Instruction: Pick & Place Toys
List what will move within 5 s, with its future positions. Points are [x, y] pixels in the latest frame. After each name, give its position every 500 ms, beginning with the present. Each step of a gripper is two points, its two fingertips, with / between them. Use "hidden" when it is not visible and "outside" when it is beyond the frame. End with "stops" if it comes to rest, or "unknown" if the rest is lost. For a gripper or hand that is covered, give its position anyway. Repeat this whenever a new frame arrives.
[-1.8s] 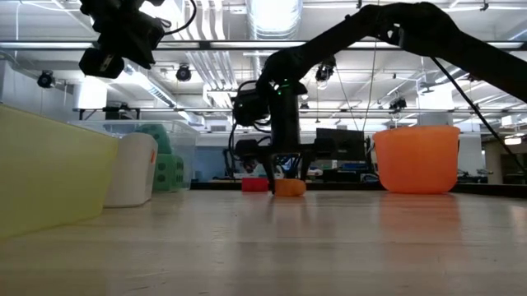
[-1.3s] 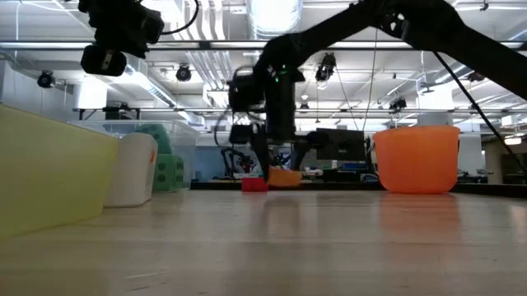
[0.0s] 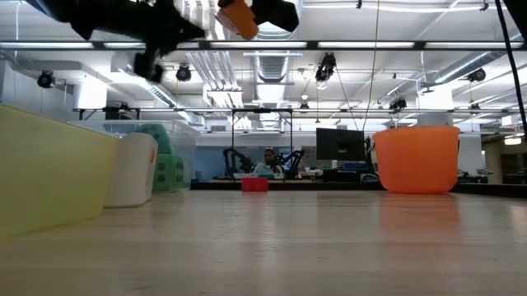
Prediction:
orange foam shape: [238, 17] [255, 3] [261, 4] [257, 1] [249, 1] [239, 4] [184, 31] [96, 85] [73, 113] [73, 123] [74, 134]
robot's left gripper: [203, 44]/[204, 41] [224, 4]/outside [234, 14]/outside [230, 26]/outside [236, 21]/outside [239, 10]/[240, 9] [202, 39]/[202, 39] [98, 94]/[98, 94] [81, 131]/[81, 131] [66, 149]/[66, 149] [58, 153]/[71, 147]
robot's right gripper: [221, 15]/[234, 36] outside/[251, 13] outside/[258, 19] outside/[251, 9] outside/[242, 11] outside/[239, 13] outside/[241, 16] [226, 2]/[255, 36] stops

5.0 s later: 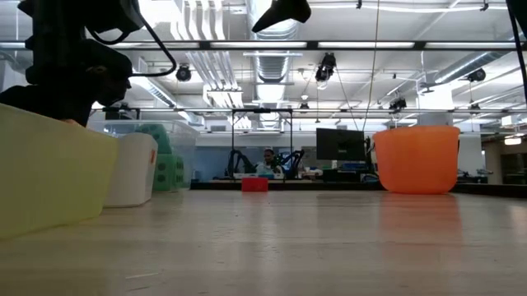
orange foam shape: [74, 134] [96, 130] hidden hidden hidden hidden hidden hidden hidden hidden hidden
red foam heart: [254, 184] [254, 184] [254, 184] [254, 184] [257, 184] [271, 185] [276, 185] [278, 185] [278, 185] [279, 185] [290, 186]
robot's left gripper: [58, 153]/[71, 147] [55, 134]/[88, 110] [67, 113]/[101, 83] [65, 110]/[101, 79] [72, 106]/[108, 71] [71, 105]/[108, 69] [73, 105]/[108, 70] [95, 91]/[131, 47] [94, 88]/[129, 43] [89, 86]/[126, 40] [89, 81]/[126, 33]
robot's right gripper: [227, 3]/[254, 36] [239, 65]/[262, 83] [246, 121]/[272, 139] [227, 137]/[251, 157] [234, 156]/[259, 173] [247, 168]/[277, 181] [254, 157]/[287, 168] [255, 167]/[287, 178] [254, 163]/[288, 175] [249, 165]/[280, 177] [259, 175]/[294, 183]

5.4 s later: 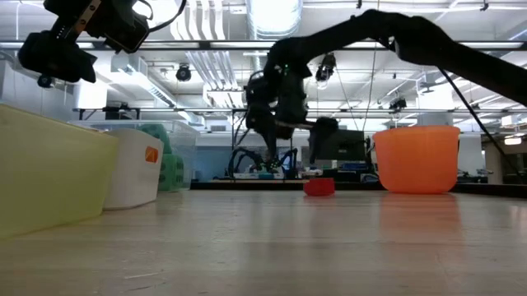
red foam heart: [319, 187] [319, 187] [319, 187] [319, 187] [319, 186] [321, 185] [322, 183] [303, 129] [282, 75] hidden hidden
robot's left gripper: [90, 82]/[125, 32] [92, 82]/[125, 32] [91, 82]/[125, 32] [89, 81]/[123, 31] [89, 81]/[123, 31] [89, 81]/[122, 30] [88, 81]/[122, 30] [116, 72]/[143, 17] [196, 43]/outside [221, 12]/outside outside
robot's right gripper: [277, 164]/[314, 168] [301, 156]/[304, 160] [327, 175]/[320, 171] [318, 178]/[309, 173] [326, 185]/[314, 181] [327, 196]/[315, 191] [321, 194]/[318, 193] [307, 175]/[307, 175] [259, 66]/[260, 67] outside outside

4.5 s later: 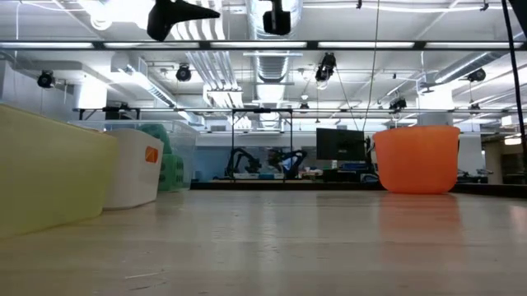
red foam heart: hidden hidden hidden hidden hidden hidden hidden [64, 84] [66, 105] [66, 113] [56, 124]
white plastic bin: [118, 169] [118, 169] [118, 169] [118, 169] [118, 169] [118, 169] [118, 169] [121, 170] [128, 170] stops
robot's left gripper: [221, 12]/outside outside outside outside outside outside outside [37, 114]/[49, 108] [55, 150]/[65, 142] [50, 139]/[61, 128] [26, 150]/[39, 141]
robot's right gripper: outside outside outside outside outside outside outside/[232, 22] [284, 38]/[299, 66] outside/[320, 15] outside/[324, 5] outside/[323, 6]

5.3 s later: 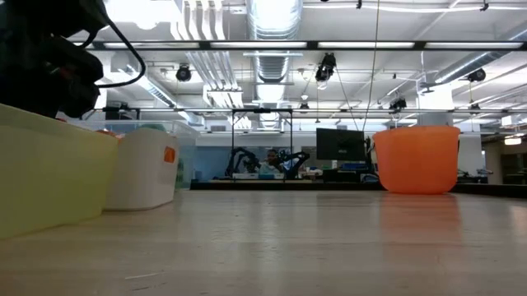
white plastic bin: [129, 170] [123, 170] [119, 169] stops
robot's left gripper: [17, 160]/[32, 152] [5, 164]/[46, 142] [7, 142]/[47, 114] [53, 99]/[66, 67] [121, 32]/outside [132, 27]/outside [116, 47]/[92, 5] [124, 79]/[103, 40] [124, 69]/[86, 28] [125, 72]/[87, 35] [125, 73]/[87, 36]
robot's right gripper: outside/[323, 6] outside/[323, 6] outside outside outside outside outside outside/[414, 20] outside/[424, 33] [459, 65]/[423, 90] [458, 73]/[422, 97]

